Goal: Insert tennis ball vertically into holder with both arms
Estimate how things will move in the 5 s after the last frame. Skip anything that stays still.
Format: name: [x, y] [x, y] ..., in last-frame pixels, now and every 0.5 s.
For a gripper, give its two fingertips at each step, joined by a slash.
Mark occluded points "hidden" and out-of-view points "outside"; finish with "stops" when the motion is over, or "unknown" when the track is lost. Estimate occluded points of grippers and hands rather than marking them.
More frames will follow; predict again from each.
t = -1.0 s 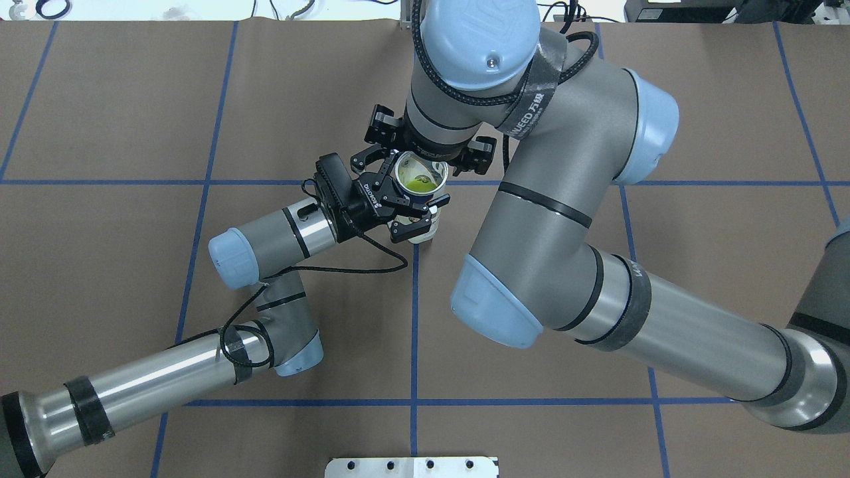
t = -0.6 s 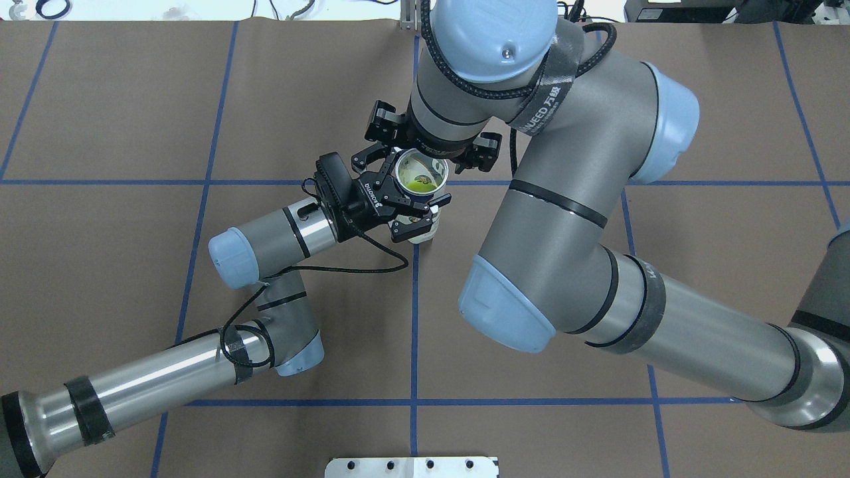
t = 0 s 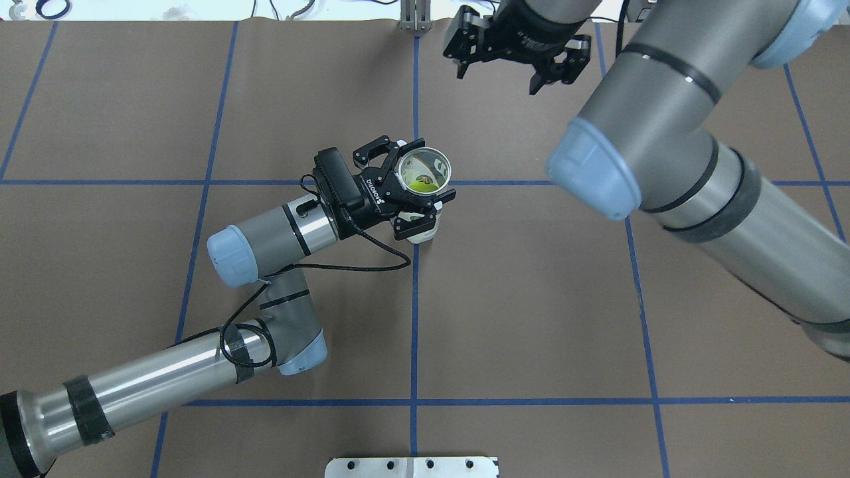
robot's left gripper: [424, 144]/[453, 191] [430, 136]/[459, 184] [421, 99]/[452, 148] [373, 37]/[407, 89] outside/[290, 21] outside outside/[11, 16] outside outside outside outside
robot's right gripper: [460, 75]/[526, 89] [591, 8]/[654, 14] outside [849, 9]/outside outside outside outside outside outside stops

